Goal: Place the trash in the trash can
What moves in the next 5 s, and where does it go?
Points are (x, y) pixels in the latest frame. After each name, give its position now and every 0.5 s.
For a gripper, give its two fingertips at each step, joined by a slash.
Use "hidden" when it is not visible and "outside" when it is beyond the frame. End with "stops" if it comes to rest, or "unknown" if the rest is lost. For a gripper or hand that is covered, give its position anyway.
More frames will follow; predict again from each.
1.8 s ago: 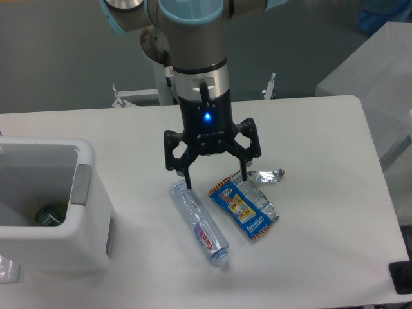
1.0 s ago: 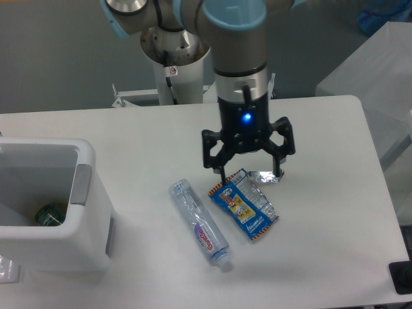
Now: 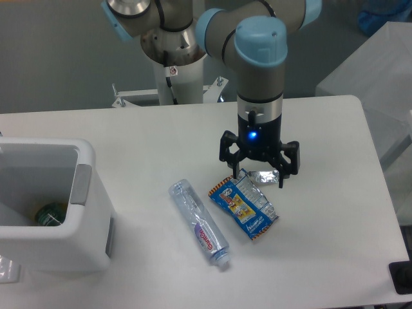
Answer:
blue snack wrapper: (245, 203) (245, 203) (245, 203) (245, 203) (245, 203) (245, 204) (243, 205) (246, 202) (238, 205) (225, 207) (177, 196)
gripper: (277, 185)/(236, 176) (277, 179)/(254, 155) (275, 178)/(261, 151) (273, 181)/(259, 154) (273, 182)/(260, 162) (268, 181)/(260, 171) (263, 181)/(262, 180) (260, 175)/(260, 174) (252, 175)/(251, 174) (228, 184)/(227, 184) (178, 172)/(176, 171)

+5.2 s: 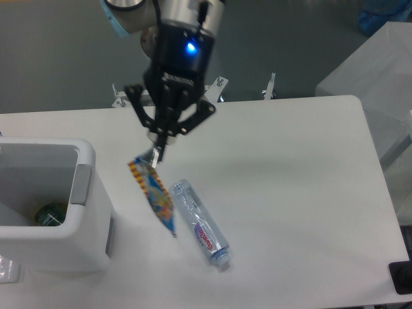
blue snack wrapper: (153, 192) (86, 156) (23, 149) (17, 173) (22, 195) (30, 201) (38, 207) (44, 213) stops
gripper: (155, 161)/(153, 160) (80, 120)/(77, 119) outside outside outside (14, 174)/(1, 169) (52, 173)/outside (94, 172)/(38, 162) (221, 200)/(176, 207) (249, 234)/(212, 246) (256, 246)/(222, 260)

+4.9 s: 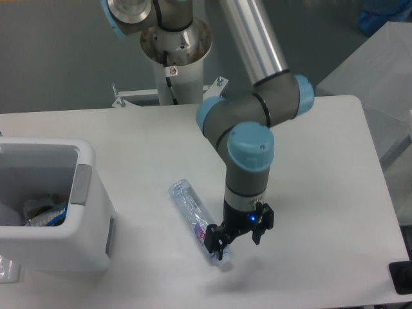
clear plastic bottle: (200, 223) (200, 223) (200, 223) (200, 223) (200, 223) (200, 223) (203, 223) (208, 223) (212, 223) (191, 207) (153, 186)
gripper: (254, 242)/(220, 256) (254, 249)/(222, 263) (252, 254)/(220, 269) (248, 259)/(217, 274) (242, 262)/(218, 274) (240, 262)/(221, 271) (233, 264)/(220, 270) (232, 264)/(221, 270) (252, 269)/(239, 275) (270, 250)/(252, 257) (187, 210)/(162, 215)

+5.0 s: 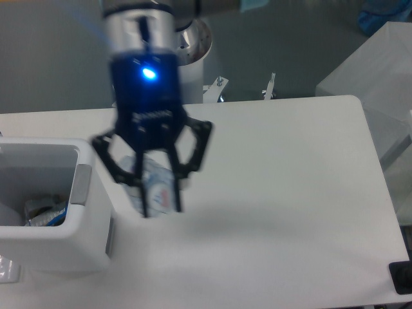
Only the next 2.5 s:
clear plastic bottle: (153, 186) (63, 182) (19, 181) (24, 184) (45, 189) (43, 195)
gripper: (187, 210)/(162, 215) (46, 201)/(16, 201) outside outside (4, 208)/outside (61, 210)/outside

